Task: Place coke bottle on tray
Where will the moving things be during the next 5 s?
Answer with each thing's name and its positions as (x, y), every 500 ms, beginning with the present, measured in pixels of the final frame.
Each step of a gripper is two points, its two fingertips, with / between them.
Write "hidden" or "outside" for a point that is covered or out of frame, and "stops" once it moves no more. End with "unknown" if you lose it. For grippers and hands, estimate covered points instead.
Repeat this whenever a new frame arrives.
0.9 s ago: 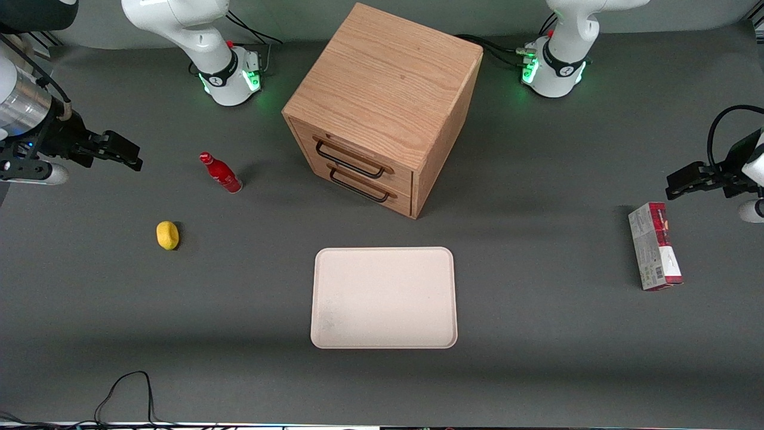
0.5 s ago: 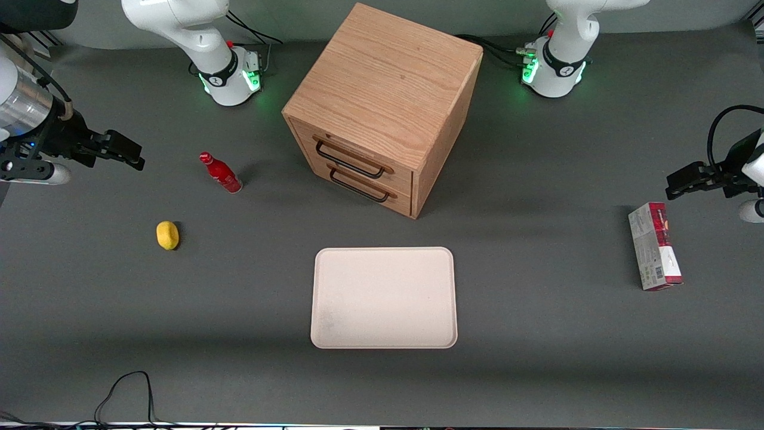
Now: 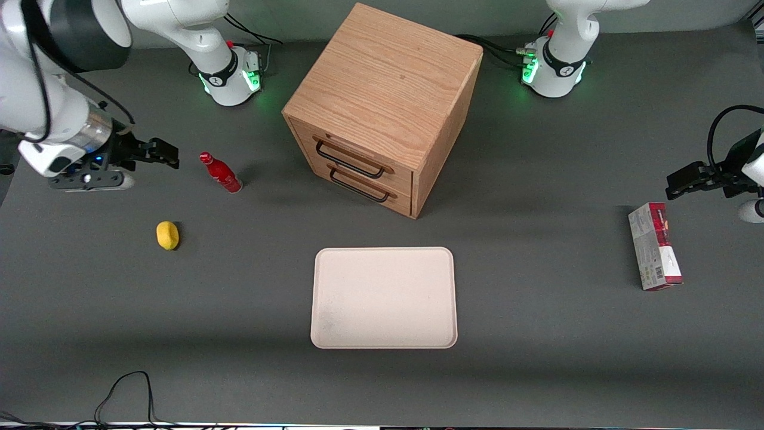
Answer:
red coke bottle: (221, 173) (221, 173) (221, 173) (221, 173) (221, 174) (220, 174) (210, 179) (187, 195) (177, 216) (208, 248) (287, 288)
gripper: (135, 167)/(175, 165) (175, 158)/(209, 153) (197, 162)/(229, 157) (199, 166)/(230, 160) (198, 167)/(223, 162) (201, 166)/(216, 163) (191, 166)/(206, 163) (165, 182)/(182, 181) (148, 201)/(169, 200) (181, 235)/(203, 234) (275, 280)/(294, 280)

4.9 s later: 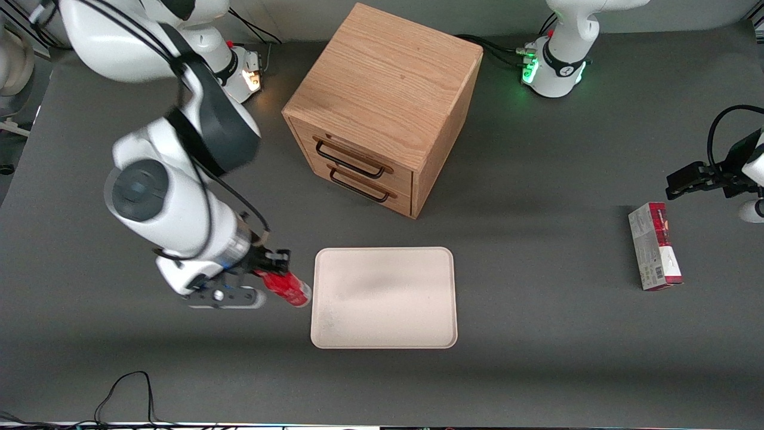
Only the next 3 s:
red coke bottle: (283, 284) (304, 307) (317, 322) stops
gripper: (263, 272)/(283, 272) (304, 300)/(323, 300) (313, 307)/(320, 306) (312, 309)/(322, 308) (263, 290)/(303, 288) (130, 213)/(175, 212) (74, 143)/(120, 141)

